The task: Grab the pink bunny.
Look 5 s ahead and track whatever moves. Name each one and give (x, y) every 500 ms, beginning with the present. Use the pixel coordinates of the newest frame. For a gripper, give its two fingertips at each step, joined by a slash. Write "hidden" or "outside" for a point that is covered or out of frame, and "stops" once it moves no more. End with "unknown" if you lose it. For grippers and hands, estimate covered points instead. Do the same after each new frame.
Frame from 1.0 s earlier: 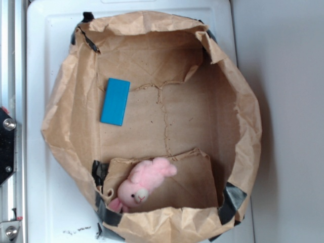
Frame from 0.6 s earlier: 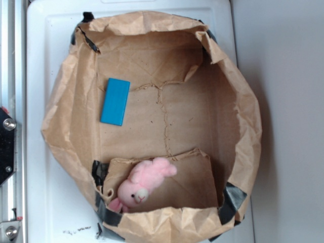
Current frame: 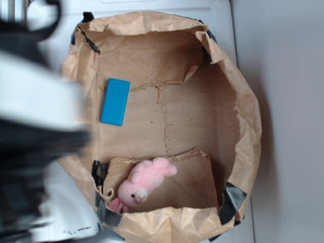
black robot gripper: outside (115, 48)/(102, 100) (144, 10)/(157, 53) (186, 77)/(195, 130) (195, 81)/(195, 134) (180, 117)/(179, 167) (182, 159)/(177, 205) (163, 157)/(156, 201) (147, 154)/(145, 197) (144, 157)/(144, 193) (145, 166)/(146, 186)

